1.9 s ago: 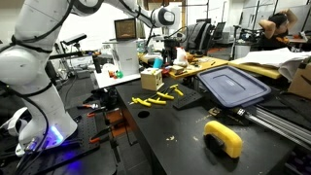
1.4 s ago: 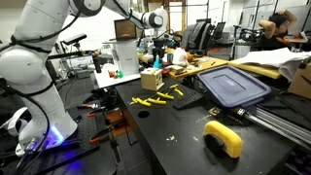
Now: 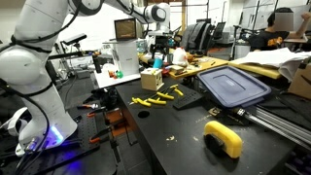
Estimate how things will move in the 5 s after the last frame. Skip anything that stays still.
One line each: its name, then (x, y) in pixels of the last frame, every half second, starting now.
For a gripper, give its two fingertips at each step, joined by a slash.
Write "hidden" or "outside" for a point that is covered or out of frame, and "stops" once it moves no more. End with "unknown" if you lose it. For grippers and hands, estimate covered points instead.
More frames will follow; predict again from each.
gripper: (163, 60)/(153, 59) (163, 61)/(153, 59) (163, 61)/(153, 59) (165, 63)/(155, 62) (165, 68)/(156, 66) (160, 70)/(150, 68) (156, 70)/(146, 68) (155, 70)/(145, 68) (155, 71)/(145, 69) (157, 71)/(147, 69) (157, 72)/(148, 71)

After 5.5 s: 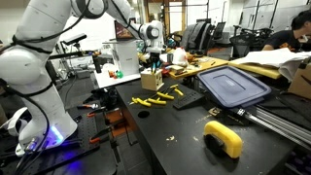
yellow T-handle hex key: (154, 73) (154, 70) (155, 67) (154, 59) (155, 52) (161, 51) (167, 52) (174, 59) (180, 65) (184, 71) (185, 78)
gripper: (156, 72)/(152, 72) (155, 72)/(153, 72) (155, 67)/(153, 67) (154, 61)/(152, 61) (155, 54)/(154, 54) (161, 51)/(160, 50) (167, 53)/(167, 52) (174, 57)/(174, 56) (181, 62)/(182, 61) (185, 68)/(186, 67) (185, 74)/(187, 73)

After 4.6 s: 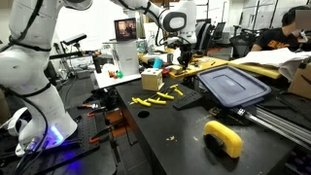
yellow T-handle hex key: (185, 72) (186, 79) (187, 82) (187, 84) (187, 86) (186, 87) (187, 88) (186, 89) (185, 89) stops
gripper: (185, 70)/(186, 69) (186, 75)/(187, 74) (187, 78)/(189, 77) (187, 81)/(189, 80) (187, 82)/(189, 80) (185, 84)/(187, 83) (187, 85)/(189, 84) (186, 86)/(188, 85) (184, 86)/(186, 85) stops

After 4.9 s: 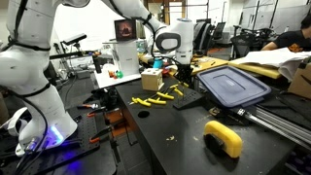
gripper: (183, 85)/(185, 84) (183, 84)/(185, 83) (184, 84)/(186, 83) (184, 85)/(185, 84) (184, 85)/(185, 84) (184, 85)/(186, 84) (184, 87)/(186, 86) (185, 88)/(187, 87) (182, 89)/(189, 85) (177, 84)/(188, 79) (166, 77)/(174, 74)

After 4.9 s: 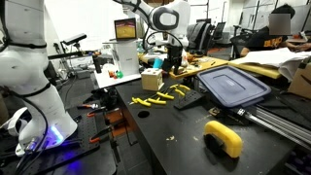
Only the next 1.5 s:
gripper: (167, 78)/(175, 74) (164, 74)/(167, 71) (162, 64)/(159, 63) (156, 55)/(149, 54)

